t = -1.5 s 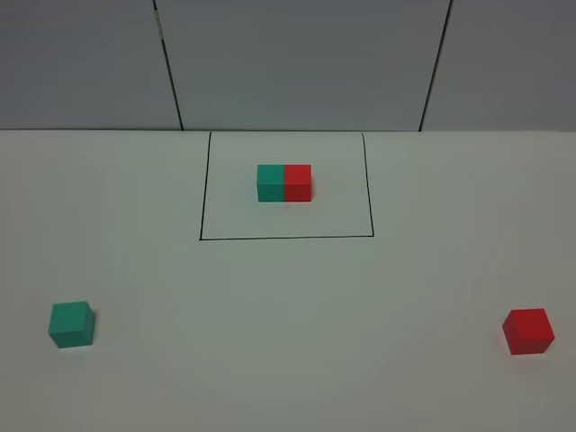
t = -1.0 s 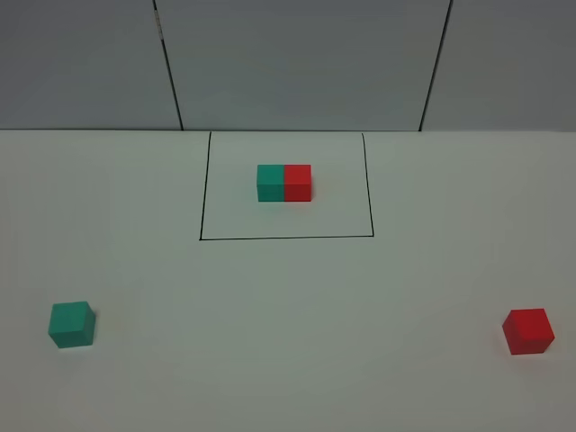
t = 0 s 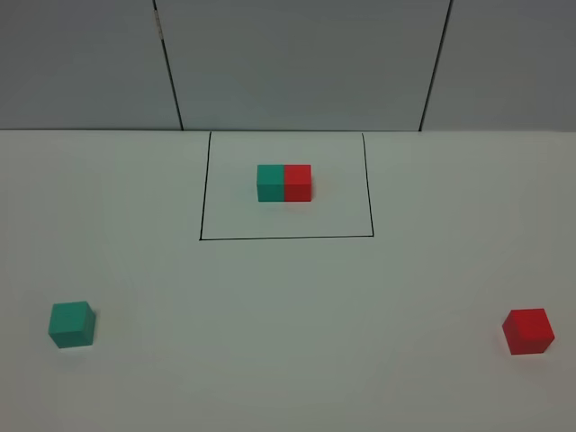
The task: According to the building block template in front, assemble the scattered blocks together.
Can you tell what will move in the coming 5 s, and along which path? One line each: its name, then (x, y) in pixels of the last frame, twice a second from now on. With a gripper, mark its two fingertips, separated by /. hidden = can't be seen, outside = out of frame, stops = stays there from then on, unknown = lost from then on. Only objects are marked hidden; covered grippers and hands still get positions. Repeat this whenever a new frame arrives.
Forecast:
left gripper: outside outside (24, 277)/(5, 259) (70, 259)/(59, 228) (58, 282)/(58, 250) (69, 323)/(71, 286) (62, 339)/(67, 291) (62, 342)/(68, 292) (64, 350)/(72, 299) (68, 349)/(72, 298) (72, 355)/(76, 303)

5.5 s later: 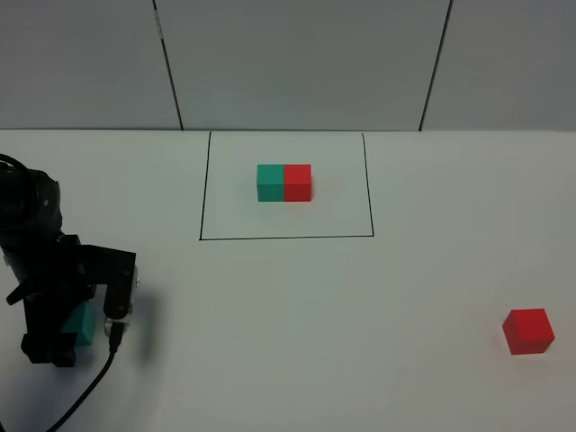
green cube: (72, 325) (72, 325) (72, 323) (76, 318) (113, 300) (150, 281) (183, 265) (229, 274) (259, 301) stops
left gripper: (68, 361)/(74, 308) (61, 361)/(67, 310) (60, 346)/(66, 311) (68, 338)/(73, 309) (106, 318)/(111, 290) (144, 299)/(148, 270) (179, 279)/(182, 252) (225, 288)/(228, 261) (255, 314)/(257, 288) stops

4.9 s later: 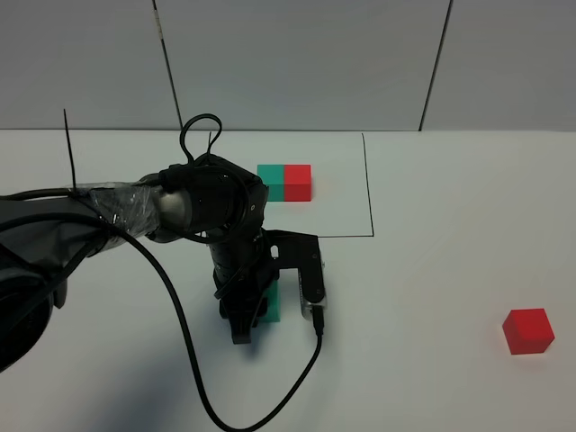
left gripper: (258, 315)/(261, 289) (258, 322)/(261, 284) (257, 329)/(261, 280) (257, 298)/(268, 274) (245, 253)/(254, 223) (220, 243)/(230, 209) (171, 255)/(180, 218) (100, 338)/(107, 305) outside outside outside

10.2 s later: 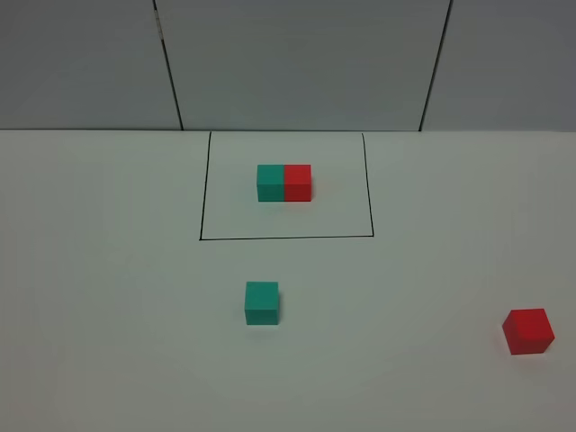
right gripper: outside outside outside outside outside (544, 346)/(536, 298) (540, 354)/(532, 304) (538, 360)/(530, 310) (540, 362)/(534, 311) (535, 360)/(532, 312) (532, 352)/(528, 314)

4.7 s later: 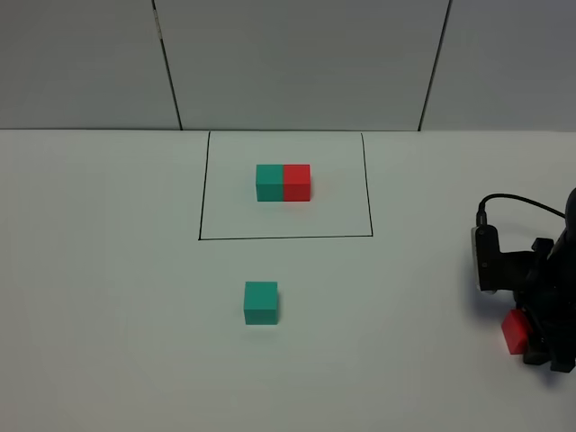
red cube: (528, 331) (526, 327) (492, 323) (441, 305) (390, 291) (354, 297) (327, 309) (314, 307) (301, 305) (293, 305) (290, 306)
right gripper: (533, 358)/(530, 313) (530, 349)/(526, 315) (495, 345)/(492, 312) (443, 325)/(441, 293) (391, 309)/(389, 279) (354, 313)/(353, 284) (328, 322)/(327, 295) (316, 320)/(314, 293) (303, 319)/(302, 292) (295, 318)/(294, 291) (292, 319)/(291, 292)

